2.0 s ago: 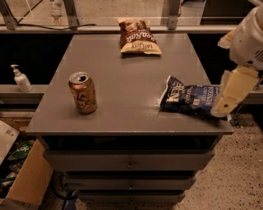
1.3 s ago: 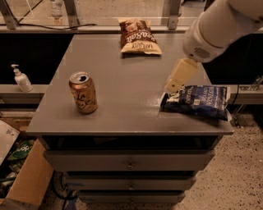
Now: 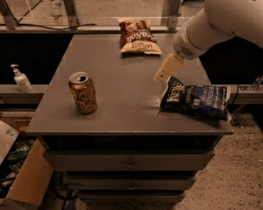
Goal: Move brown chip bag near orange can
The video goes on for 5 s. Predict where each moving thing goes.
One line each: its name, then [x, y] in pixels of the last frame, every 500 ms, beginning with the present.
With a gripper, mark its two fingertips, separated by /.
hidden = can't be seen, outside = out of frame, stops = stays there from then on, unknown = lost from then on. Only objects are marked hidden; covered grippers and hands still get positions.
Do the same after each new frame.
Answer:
brown chip bag: [138, 37] [138, 37] [138, 37] [138, 37] [137, 36] [136, 36] [136, 37] [135, 41] [130, 47] [124, 54] [122, 65]
robot gripper: [157, 79]/[176, 42] [148, 69]/[167, 40] [138, 61]/[158, 39] [131, 56]/[150, 37] [131, 53]/[146, 39] [134, 49]/[142, 41] [136, 47]/[139, 43] [136, 47]/[137, 43] [132, 50]/[133, 47] [129, 57]/[130, 54] [132, 69]/[132, 64]

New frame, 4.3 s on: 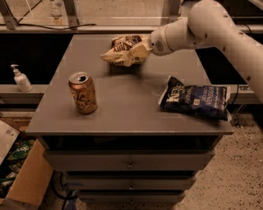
brown chip bag: [126, 51] [122, 61] [123, 71] [124, 79] [120, 85] [115, 88] [106, 91] [98, 93] [96, 94] [98, 97] [99, 98]
orange can: [83, 93] [83, 93] [83, 93] [83, 93] [83, 93] [80, 94] [72, 97] [64, 99] [61, 100] stops
robot gripper: [129, 55]/[130, 51] [131, 64]/[131, 60] [137, 75]/[137, 71] [142, 84]/[142, 80] [142, 89]/[142, 84] [136, 90]/[136, 86] [128, 93]/[128, 88] [120, 96]/[120, 91] [117, 98]/[118, 93] [116, 107]/[118, 89] [121, 122]/[123, 79]

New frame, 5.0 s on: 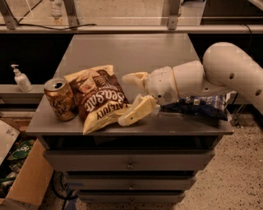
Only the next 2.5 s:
robot gripper: [121, 122]/[123, 79] [133, 119]/[142, 67] [151, 101]/[174, 51] [166, 83]/[204, 35] [173, 74]/[217, 28] [179, 65]/[231, 21]

